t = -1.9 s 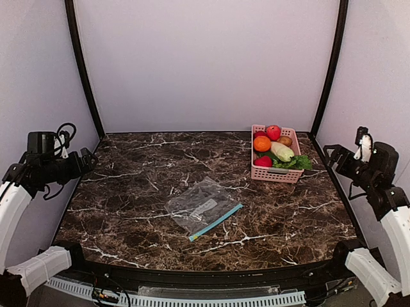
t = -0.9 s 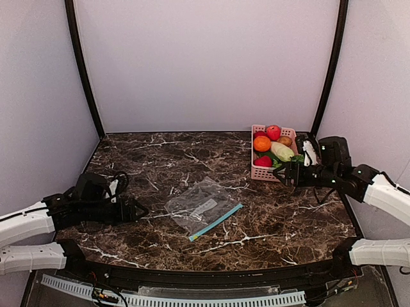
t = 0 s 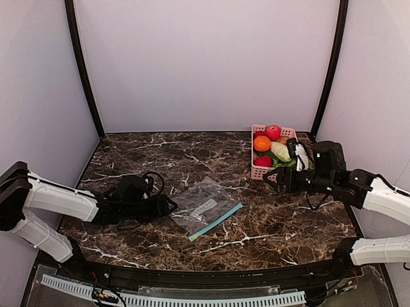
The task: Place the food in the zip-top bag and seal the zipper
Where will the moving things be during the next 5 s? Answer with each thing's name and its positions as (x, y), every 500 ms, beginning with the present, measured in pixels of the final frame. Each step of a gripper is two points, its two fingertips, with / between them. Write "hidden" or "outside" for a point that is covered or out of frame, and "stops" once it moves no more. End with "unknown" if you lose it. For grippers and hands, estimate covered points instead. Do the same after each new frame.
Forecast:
clear zip-top bag with blue zipper: (203, 207) (203, 207) (204, 207) (198, 196) (190, 188) (180, 183) (177, 181) (176, 180) (175, 182) (166, 186) (166, 186)
left gripper: (176, 204)/(176, 207) (176, 207)/(176, 210) (173, 208)/(173, 210) (169, 195)/(169, 197) (165, 182)/(165, 184) (161, 172)/(161, 174) (162, 168)/(162, 169) (164, 168)/(164, 169) (160, 167)/(160, 169) (157, 168)/(157, 170) (156, 168)/(156, 170)
right gripper: (264, 176)/(264, 179) (265, 177)/(265, 180) (265, 182)/(265, 185) (258, 186)/(258, 190) (245, 189)/(245, 194) (218, 193)/(218, 197) (189, 203)/(191, 207) (178, 214)/(182, 220) (186, 214)/(190, 219) (195, 212)/(200, 218) (189, 217)/(192, 222)

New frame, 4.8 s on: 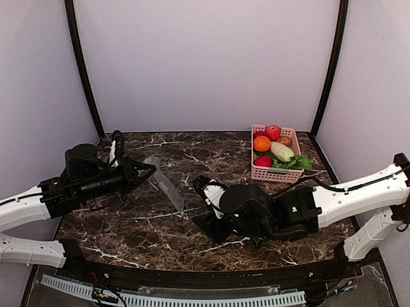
clear zip-top bag with blue zipper: (167, 185) (166, 186) (165, 186) (161, 191) (181, 193) (208, 219) (220, 221) (220, 205) (218, 210) (219, 216) (217, 221)
left gripper: (156, 168)/(156, 169) (156, 168)/(156, 170) (157, 168)/(157, 170) (158, 166)/(155, 171) (168, 158)/(166, 162) (181, 174)/(181, 185) (190, 184)/(194, 199) (198, 194)/(204, 209) (200, 194)/(202, 202) (201, 202)/(201, 204) (199, 212)/(198, 214)
right gripper: (193, 219)/(196, 223) (185, 216)/(188, 221) (178, 213)/(181, 219) (189, 205)/(191, 208) (212, 203)/(213, 205) (217, 211)/(217, 214) (218, 200)/(219, 203) (217, 181)/(218, 184) (217, 182)/(218, 185) (220, 180)/(221, 183) (233, 176)/(231, 183)

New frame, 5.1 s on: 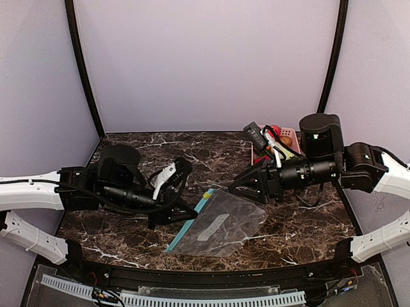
clear zip-top bag with blue zipper: (218, 224) (217, 237) (218, 239) (218, 240) (217, 240) (218, 239) (217, 234) (216, 233) (216, 232) (216, 231) (213, 231)
left gripper: (197, 214)/(196, 216) (197, 223)/(196, 225) (200, 225)/(199, 228) (200, 226)/(199, 228) (201, 226)/(199, 228) (201, 224)/(200, 228) (206, 210)/(205, 222) (211, 204)/(211, 213) (213, 203)/(213, 208) stops
right gripper: (234, 178)/(229, 189) (221, 189)/(219, 200) (217, 194)/(215, 203) (215, 195)/(215, 204) (214, 198)/(214, 204) (213, 201)/(213, 204) (211, 202)/(212, 204) (211, 200)/(212, 203) (211, 198)/(212, 201) stops

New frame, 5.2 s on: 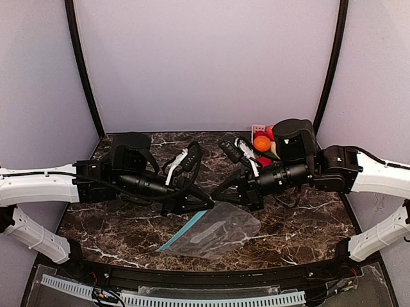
clear zip-top bag with blue zipper: (212, 231) (212, 229) (213, 228) (213, 227) (214, 226) (216, 225) (217, 223) (219, 221) (220, 219) stops
right gripper: (211, 195)/(212, 198) (212, 192)/(213, 194) (213, 189)/(213, 192) (214, 187)/(215, 189) (215, 185)/(216, 187) (216, 183)/(217, 186) (218, 181)/(219, 184) (219, 179)/(220, 181) (221, 178)/(222, 181) (223, 178)/(224, 180) (225, 175)/(226, 178)

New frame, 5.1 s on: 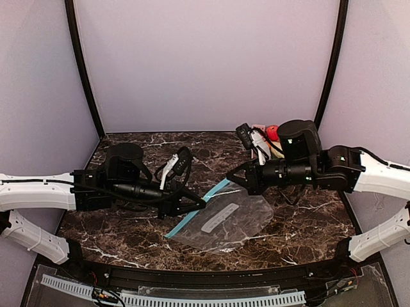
clear zip-top bag with blue zipper: (222, 217) (226, 212) (231, 207) (233, 202) (236, 199) (238, 198) (239, 198) (239, 196) (237, 198) (235, 209) (233, 217)
left gripper: (206, 203)/(206, 206) (205, 205)/(204, 208) (204, 205)/(204, 208) (204, 205)/(203, 208) (204, 205)/(203, 208) (203, 205)/(203, 208) (202, 206)/(201, 209) (199, 203)/(200, 209) (198, 194)/(203, 204) (205, 194)/(209, 201) (212, 199)/(213, 203)
right gripper: (226, 175)/(227, 177) (231, 169)/(231, 171) (234, 165)/(235, 168) (240, 160)/(241, 163) (246, 156)/(246, 158) (250, 153)/(250, 156) (252, 152)/(253, 155) (253, 152)/(254, 154) (249, 158)/(249, 160) (242, 171)/(242, 174) (239, 179)/(240, 181)

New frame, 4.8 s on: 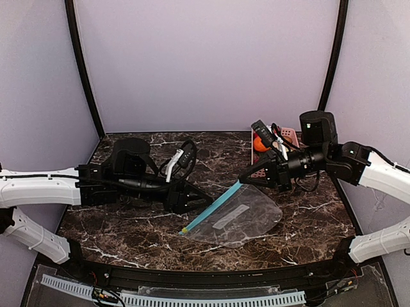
clear zip-top bag with blue zipper: (233, 216) (234, 217) (233, 219) (229, 214) (224, 210) (207, 198) (201, 189) stops
left gripper: (211, 198)/(213, 202) (213, 201)/(215, 205) (217, 202)/(217, 205) (214, 199)/(213, 203) (211, 197)/(209, 202) (196, 186)/(195, 190) (193, 180)/(192, 185) (196, 181)/(194, 185) stops
right gripper: (239, 178)/(240, 181) (239, 180)/(240, 182) (238, 180)/(239, 183) (240, 173)/(239, 180) (242, 165)/(239, 176) (240, 157)/(239, 164) (220, 162)/(221, 166) (202, 168)/(202, 172) (201, 170)/(201, 173) (204, 171)/(205, 175) (200, 179)/(201, 183)

